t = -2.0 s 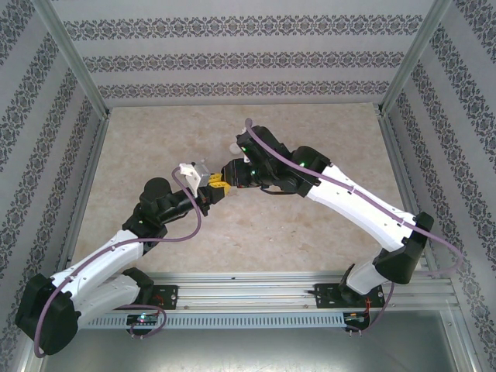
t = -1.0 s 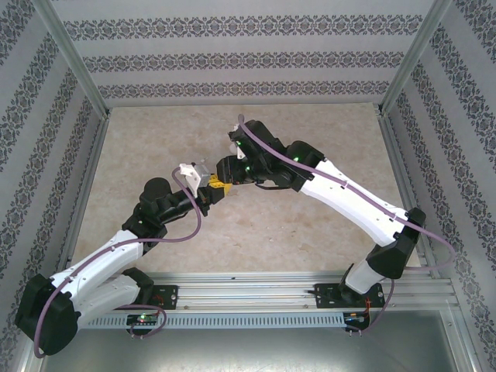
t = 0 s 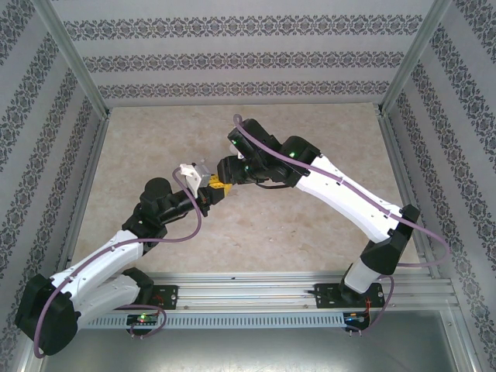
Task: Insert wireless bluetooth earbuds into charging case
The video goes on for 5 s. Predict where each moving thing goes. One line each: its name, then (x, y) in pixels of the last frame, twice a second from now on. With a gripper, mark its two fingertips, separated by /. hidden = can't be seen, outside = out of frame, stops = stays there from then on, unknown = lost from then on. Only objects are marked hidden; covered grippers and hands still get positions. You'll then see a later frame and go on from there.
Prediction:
robot's left gripper: (228, 180)/(228, 180) (228, 180)/(228, 180) (228, 181)/(228, 181) (227, 180)/(227, 180) (227, 180)/(227, 180) (227, 180)/(227, 180) (227, 180)/(227, 180) (228, 181)/(228, 181) (230, 182)/(230, 182) (236, 183)/(236, 183) (239, 182)/(239, 182)
robot's right gripper: (224, 170)/(240, 169) (225, 171)/(237, 170) (225, 171)/(237, 170) (228, 170)/(239, 169) (226, 173)/(235, 173) (222, 171)/(231, 171) (221, 172)/(231, 171) (220, 173)/(230, 171) (254, 155)/(266, 154) (279, 161)/(291, 161) (278, 168)/(289, 170)

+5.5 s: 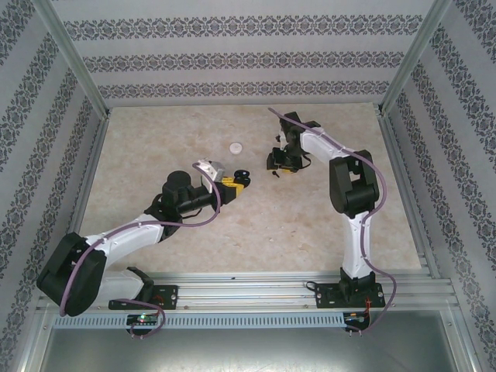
black charging case: (242, 178) (240, 179) (239, 180) (239, 179) (239, 179) (239, 179) (238, 179) (238, 176) (246, 170) (261, 177) (259, 170)
robot's left gripper: (240, 182)/(240, 182) (238, 183)/(238, 183) (238, 183)/(238, 184) (238, 183)/(238, 183) (237, 183)/(237, 183) (236, 183)/(237, 183) (236, 184)/(236, 184) (236, 182)/(236, 182) (245, 172)/(245, 172) (259, 181)/(259, 181) (257, 175)/(257, 175)
robot's right gripper: (272, 167)/(283, 168) (267, 172)/(278, 173) (263, 175)/(274, 176) (263, 166)/(273, 166) (264, 169)/(274, 169) (266, 172)/(272, 172) (266, 173)/(269, 172) (268, 166)/(270, 166) (271, 154)/(273, 154) (277, 151)/(279, 151) (267, 155)/(269, 155)

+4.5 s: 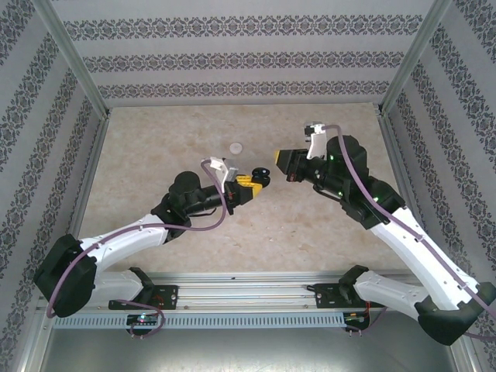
black charging case: (261, 177) (259, 170) (255, 166) stops
robot's left gripper: (259, 181)/(259, 181) (257, 175)/(257, 175) (254, 171)/(254, 171) (254, 171)/(254, 171) (253, 170)/(253, 170) (253, 170)/(253, 170) (253, 170)/(253, 170) (254, 170)/(254, 170) (254, 168)/(254, 168) (254, 168)/(254, 168) (255, 172)/(255, 172)
robot's right gripper: (277, 151)/(280, 151) (267, 155)/(269, 155) (261, 160)/(263, 160) (261, 155)/(263, 155) (259, 157)/(260, 157) (260, 158)/(262, 158) (261, 160)/(263, 160) (259, 161)/(264, 162) (259, 162)/(269, 164) (265, 157)/(276, 159) (257, 163)/(264, 164)

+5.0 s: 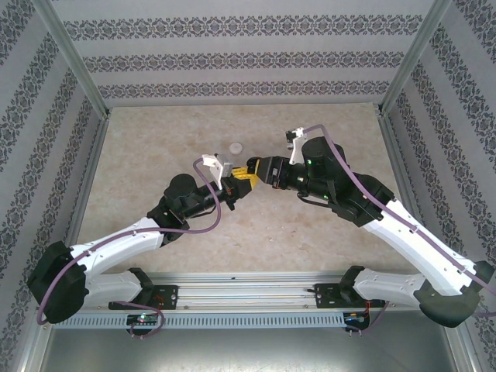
black charging case: (256, 167) (257, 167) (257, 168) (257, 168) (257, 170) (259, 172) (263, 177) (267, 183) (259, 181) (218, 166) (203, 167)
robot's left gripper: (255, 172)/(255, 172) (255, 172)/(255, 173) (255, 173)/(255, 173) (255, 174)/(255, 174) (255, 174)/(255, 174) (257, 177)/(257, 177) (264, 184)/(264, 184) (266, 185)/(266, 185) (259, 184)/(259, 184) (216, 166)/(216, 166) (192, 174)/(192, 174)
robot's right gripper: (257, 163)/(264, 164) (257, 164)/(263, 165) (257, 166)/(264, 167) (260, 165)/(267, 166) (260, 166)/(267, 167) (272, 160)/(279, 161) (270, 164)/(276, 167) (268, 167)/(273, 170) (290, 163)/(294, 164) (285, 176)/(291, 178) (271, 183)/(278, 185)

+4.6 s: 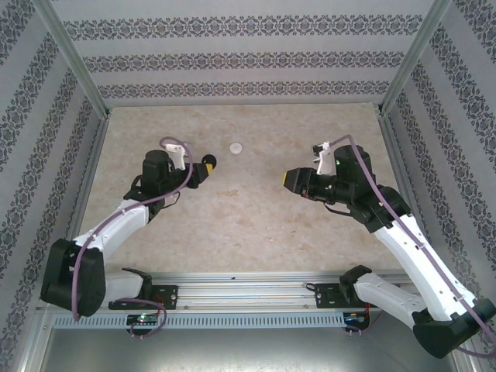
black charging case: (208, 162) (202, 168) (195, 174) (191, 177) (191, 177) (191, 177) (191, 177) (191, 177) (191, 177) (191, 177) hidden
white charging case: (236, 148) (236, 148) (236, 148) (236, 148) (236, 148) (236, 148) hidden hidden hidden hidden (245, 191)
robot's left gripper: (207, 165)/(208, 165) (192, 173)/(192, 173) (190, 179)/(192, 178) (181, 178)/(190, 175) (194, 153)/(204, 152) (221, 143)/(234, 146) (228, 143)/(242, 148) (228, 147)/(241, 152) (231, 148)/(239, 152) (234, 172)/(240, 177) (240, 189)/(244, 196)
robot's right gripper: (283, 177)/(289, 179) (270, 182)/(277, 185) (266, 181)/(273, 184) (264, 180)/(272, 183) (263, 181)/(271, 184) (268, 178)/(277, 182) (267, 179)/(276, 183) (268, 179)/(277, 183) (268, 179)/(277, 183) (269, 184)/(278, 189) (264, 191)/(272, 197)

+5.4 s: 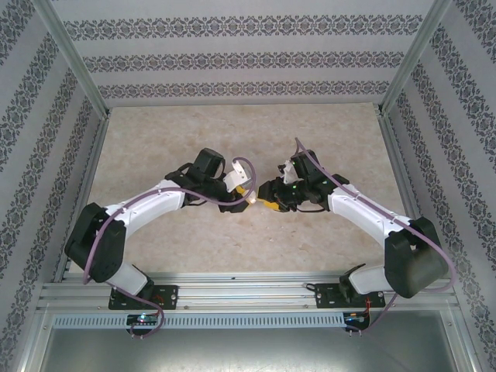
white charging case: (250, 198) (252, 202) (254, 205) (254, 205) (257, 197) (259, 179) (257, 165) (257, 160) (257, 160) (257, 166) (250, 165)
robot's left gripper: (246, 195)/(249, 202) (245, 197)/(249, 205) (249, 200)/(252, 208) (249, 200)/(253, 209) (245, 192)/(252, 207) (238, 173)/(248, 176) (248, 165)/(253, 165) (252, 160)/(254, 159) (252, 160)/(253, 159) (251, 166)/(251, 166) (247, 167)/(247, 167)
robot's right gripper: (257, 196)/(264, 201) (253, 198)/(260, 203) (251, 195)/(257, 199) (248, 198)/(253, 202) (249, 196)/(252, 198) (261, 167)/(263, 169) (256, 159)/(258, 161) (256, 154)/(257, 157) (256, 154)/(258, 157) (259, 156)/(261, 160) (260, 156)/(263, 161)

